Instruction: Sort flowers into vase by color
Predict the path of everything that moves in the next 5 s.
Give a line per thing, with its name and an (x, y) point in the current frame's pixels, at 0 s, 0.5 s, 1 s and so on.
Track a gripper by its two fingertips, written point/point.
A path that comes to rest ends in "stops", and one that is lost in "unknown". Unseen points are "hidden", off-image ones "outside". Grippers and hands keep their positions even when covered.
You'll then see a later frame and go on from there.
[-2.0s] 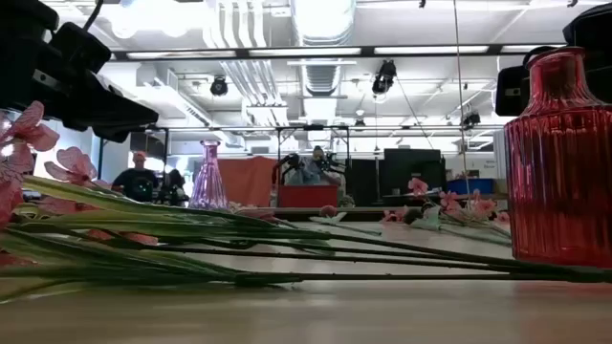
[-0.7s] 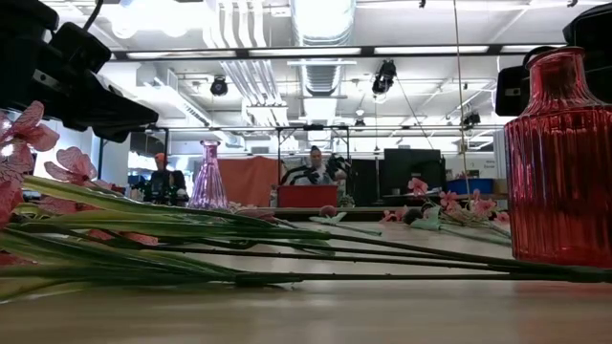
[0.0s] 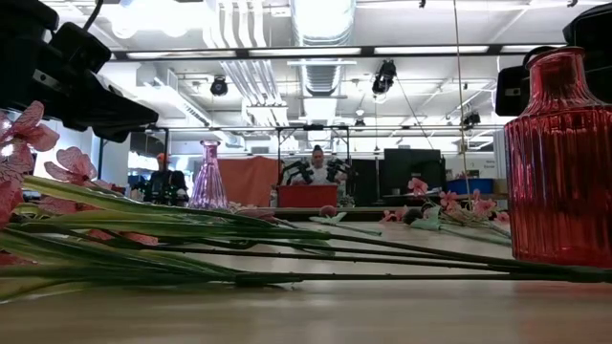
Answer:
dark purple tulip: (444, 226) (444, 226) (444, 226) (444, 226) (444, 226) (444, 226) (444, 226) (444, 226) (444, 226) (441, 223) (395, 176)
robot's left gripper: (155, 119)/(155, 119) (155, 119)/(155, 119) (155, 119)/(155, 119) (162, 37)/(162, 37) (178, 6)/(178, 6) (226, 42)/(226, 42) (223, 37)/(223, 37) stops
robot's right gripper: (581, 107)/(527, 111) (581, 107)/(527, 111) (581, 107)/(527, 111) (563, 89)/(516, 107) (463, 93)/(458, 120) (449, 65)/(452, 92) (454, 144)/(471, 155) (438, 190)/(465, 198) (415, 211)/(443, 217) (422, 237)/(434, 236) (385, 197)/(386, 197)

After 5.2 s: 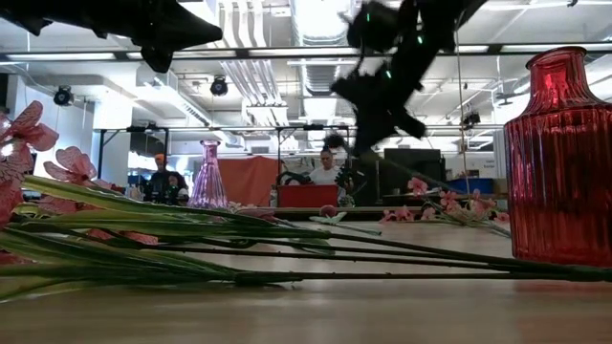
dark purple tulip: (380, 161) (295, 86) (259, 57) (249, 54) (239, 50) (232, 48) (230, 49) (229, 55) (230, 89) (231, 97) (231, 99)
robot's left gripper: (222, 35)/(222, 35) (210, 0)/(210, 0) outside (161, 5)/(161, 5) (161, 7)/(161, 7) (161, 8)/(161, 8) (161, 8)/(161, 8) (163, 12)/(163, 12) (163, 12)/(163, 12) (168, 29)/(168, 29) (160, 73)/(160, 73)
robot's right gripper: (350, 155)/(350, 155) (281, 60)/(281, 60) (268, 23)/(268, 23) outside (241, 8)/(241, 9) (242, 1)/(242, 1) (236, 6)/(237, 7) (232, 20)/(234, 22) (225, 45)/(241, 57) (262, 31)/(281, 48) (370, 59)/(392, 68)

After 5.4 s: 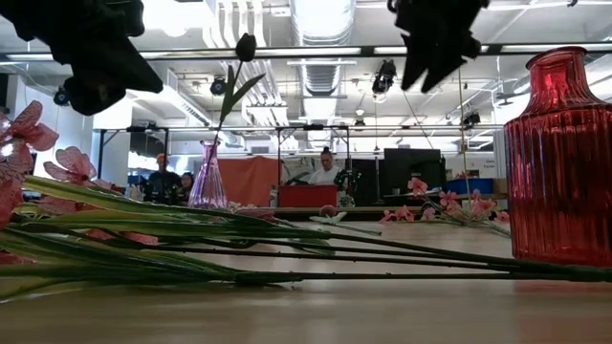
robot's left gripper: (160, 89)/(160, 89) (135, 109)/(135, 109) (82, 79)/(82, 79) outside (118, 28)/(118, 28) outside outside outside outside outside outside
robot's right gripper: (409, 99)/(427, 100) (423, 117)/(441, 119) (426, 118)/(442, 122) (430, 79)/(440, 97) (414, 15)/(412, 54) outside/(371, 41) (294, 130)/(300, 148) (244, 254)/(268, 242) (218, 285)/(235, 272) (225, 308)/(234, 300) (178, 216)/(178, 216)

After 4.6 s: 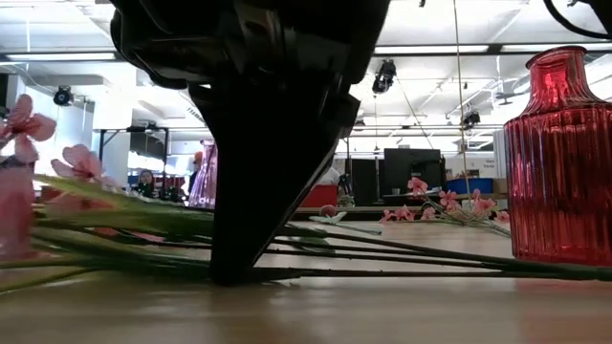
pink flower bunch with long leaves: (157, 230) hidden hidden (467, 3) (508, 20) (539, 33) (546, 56) (551, 67) stops
robot's left gripper: outside outside outside outside outside outside outside outside (124, 48)/(115, 36) (111, 191)/(88, 206) (124, 222)/(107, 238)
robot's right gripper: (224, 304)/(228, 301) (170, 133)/(171, 133) outside outside outside outside outside outside outside outside outside

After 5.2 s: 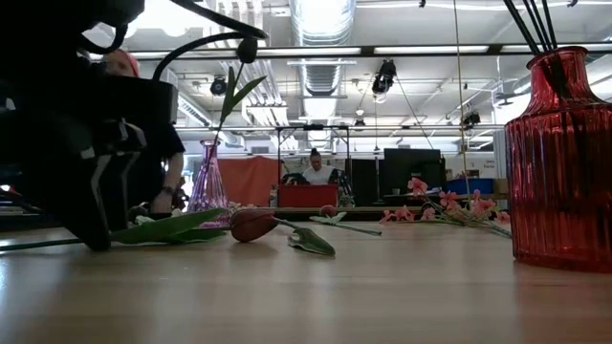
dark pink tulip: (170, 230) (193, 191) (215, 152) (183, 61) (187, 37) (208, 43) (213, 56) (219, 69) (228, 84) (236, 98) (238, 101)
robot's left gripper: (122, 237)/(106, 252) (121, 247)/(117, 251) (149, 206)/(149, 206) outside outside (212, 24)/(212, 24) (221, 42)/(221, 42) (220, 57)/(226, 49) (201, 78)/(210, 66) (196, 68)/(193, 42) (187, 63)/(182, 34)

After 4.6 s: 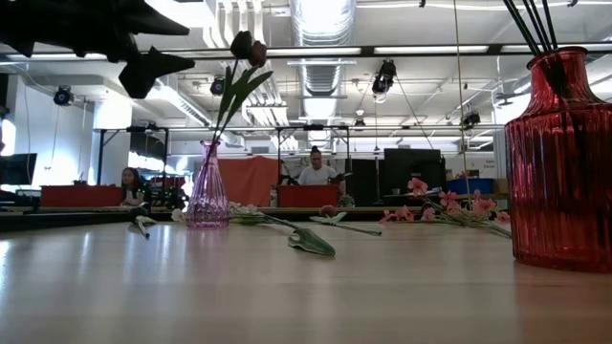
robot's left gripper: (193, 63)/(189, 35) (187, 63)/(181, 33) (189, 51)/(182, 19) (188, 48)/(181, 15) (187, 45)/(179, 12) (187, 45)/(179, 12) (177, 25)/outside (171, 15)/outside (171, 18)/outside (171, 20)/outside (172, 25)/outside
robot's right gripper: outside outside outside outside outside (396, 15)/(413, 19) (411, 91)/(439, 91) (441, 147)/(476, 146) (459, 196)/(500, 197) (453, 223)/(495, 227) (469, 243)/(497, 243)

